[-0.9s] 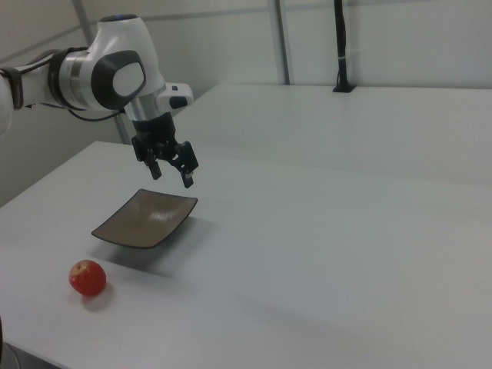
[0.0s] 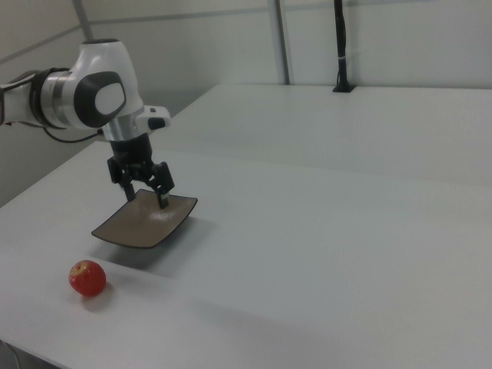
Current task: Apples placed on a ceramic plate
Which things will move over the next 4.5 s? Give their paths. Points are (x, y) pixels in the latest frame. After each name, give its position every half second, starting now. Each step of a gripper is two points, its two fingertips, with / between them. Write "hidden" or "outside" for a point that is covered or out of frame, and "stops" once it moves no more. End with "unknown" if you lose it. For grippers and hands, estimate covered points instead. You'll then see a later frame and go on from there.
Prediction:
red apple: (88, 278) (88, 278) (89, 271) (90, 265) (92, 258) (109, 246) (126, 234) (142, 224) stops
gripper: (166, 206)/(136, 200) (105, 239)/(74, 235) (91, 266)/(59, 264) (99, 278)/(71, 278) (101, 256)/(78, 255) (130, 212)/(109, 209) (146, 205)/(121, 200) (146, 205)/(121, 200) (165, 201)/(138, 194) (193, 197)/(164, 190)

